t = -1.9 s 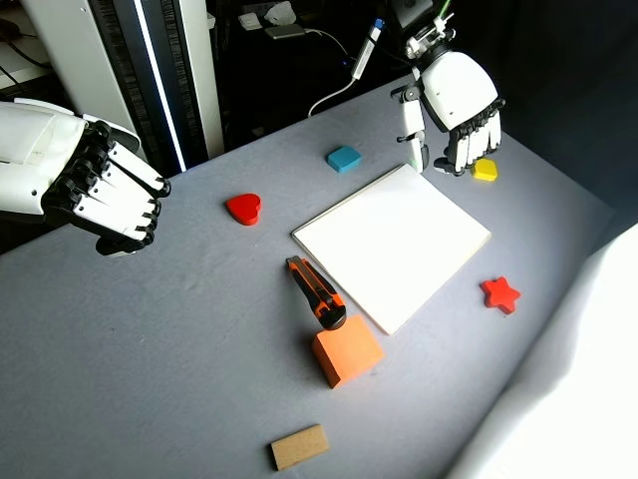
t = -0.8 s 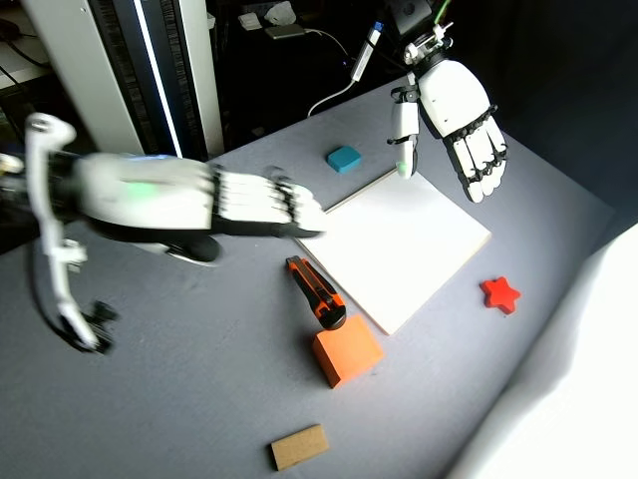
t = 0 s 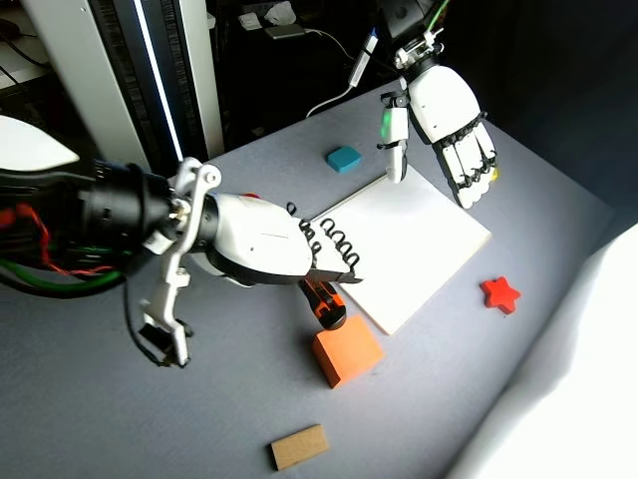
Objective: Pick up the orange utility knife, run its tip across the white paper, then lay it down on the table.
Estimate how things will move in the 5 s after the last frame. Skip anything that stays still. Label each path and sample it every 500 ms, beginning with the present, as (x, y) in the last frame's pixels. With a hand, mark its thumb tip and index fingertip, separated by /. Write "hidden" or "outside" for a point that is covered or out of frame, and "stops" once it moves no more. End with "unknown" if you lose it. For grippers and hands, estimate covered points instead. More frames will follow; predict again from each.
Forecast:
orange and black utility knife: (317, 293) (317, 293) (317, 293) (317, 293) (314, 293) (312, 292) (313, 287) (353, 249) (377, 223) (367, 225) (374, 220)
orange cube: (347, 350) (347, 350) (347, 350) (347, 350) (347, 355) (346, 360) stops
left robot hand: (253, 282)/(348, 254) (270, 308)/(358, 273) (283, 311)/(365, 277) (290, 310)/(368, 279) (295, 319)/(354, 285) (299, 330)/(338, 292) (307, 336)/(329, 295) (347, 292)/(379, 262) (377, 260)/(409, 236) (384, 255)/(392, 225) (392, 246)/(396, 222)

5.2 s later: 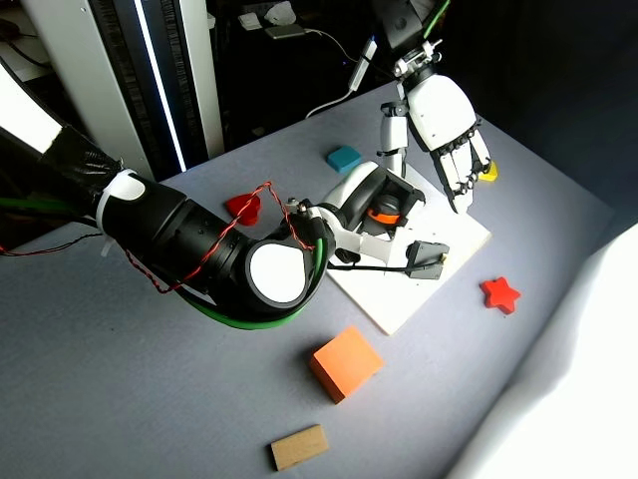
orange and black utility knife: (378, 218) (375, 225) (377, 231) (380, 237) (387, 250) (396, 242) (389, 239) (382, 237) (369, 232) (354, 224) (349, 212)
left robot hand: (396, 242)/(398, 221) (393, 249)/(395, 227) (395, 256)/(398, 234) (397, 263)/(402, 241) (406, 279)/(412, 255) (413, 269)/(420, 245) (406, 266)/(412, 242) (400, 263)/(404, 239) (387, 258)/(391, 234) (372, 249)/(375, 224) (374, 249)/(384, 215)
right robot hand: (395, 188)/(461, 213) (420, 198)/(484, 216) (423, 200)/(487, 219) stops

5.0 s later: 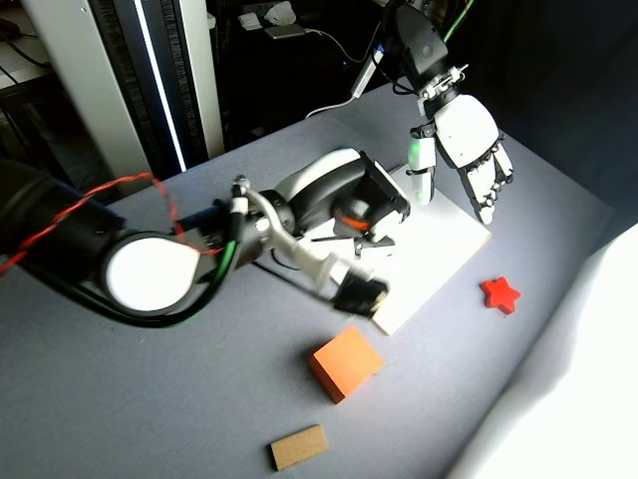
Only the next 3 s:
orange and black utility knife: (349, 212) (315, 240) (294, 256) (290, 256) (287, 258) (281, 252) (282, 274)
left robot hand: (374, 249)/(384, 215) (316, 289)/(334, 249) (281, 310)/(304, 272) (280, 302)/(302, 278) (277, 292)/(322, 278) (265, 285)/(344, 272) (258, 280)/(345, 265)
right robot hand: (423, 204)/(486, 223) (384, 205)/(444, 234) (359, 206)/(417, 241) (354, 206)/(412, 242) stops

